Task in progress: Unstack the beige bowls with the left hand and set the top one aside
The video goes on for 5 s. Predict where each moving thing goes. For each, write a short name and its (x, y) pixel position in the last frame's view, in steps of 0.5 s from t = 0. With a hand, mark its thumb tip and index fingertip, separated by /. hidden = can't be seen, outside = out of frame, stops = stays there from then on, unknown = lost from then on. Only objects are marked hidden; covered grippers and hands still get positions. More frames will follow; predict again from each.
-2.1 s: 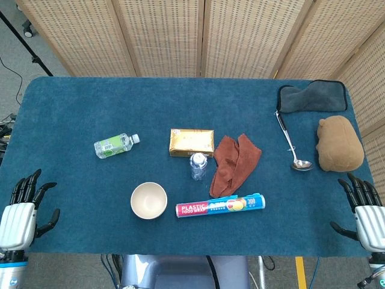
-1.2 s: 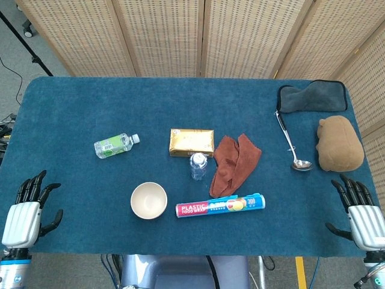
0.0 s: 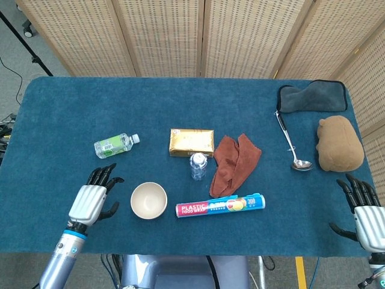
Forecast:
left robot hand: (117, 203)/(123, 181) (123, 202)/(129, 181) (120, 192)/(125, 173) (131, 188)/(135, 171) (134, 191)/(138, 175) (134, 189)/(138, 173) (142, 189)/(146, 174) (147, 191)/(150, 177) (147, 192)/(150, 179) (146, 192)/(148, 181) (145, 191)/(147, 183)
right robot hand: (330, 224)/(337, 180) (333, 224)/(341, 180) (334, 224)/(343, 181) stops

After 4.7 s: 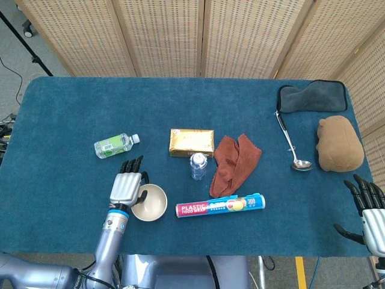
beige bowl: (149, 202) (149, 203) (145, 205) (143, 206) (143, 201) (142, 194) (141, 188) (137, 180) (128, 176) (117, 180) (112, 184)
left robot hand: (146, 191)/(147, 182) (145, 191)/(147, 183) (145, 191)/(146, 185) (144, 190)/(145, 186) (143, 186)/(144, 182) (140, 180)/(141, 177) (139, 176)/(140, 173) (134, 170)/(134, 166) (124, 166)/(125, 162) (114, 169)/(114, 165) (108, 174)/(109, 171)

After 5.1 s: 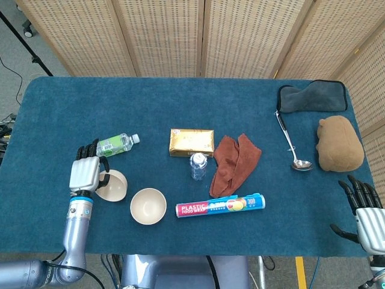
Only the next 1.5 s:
beige bowl: (111, 185) (108, 184) (109, 175) (109, 171)
left robot hand: (107, 175)/(108, 172) (104, 174)/(104, 170) (100, 171)/(96, 149) (93, 166)/(87, 137)

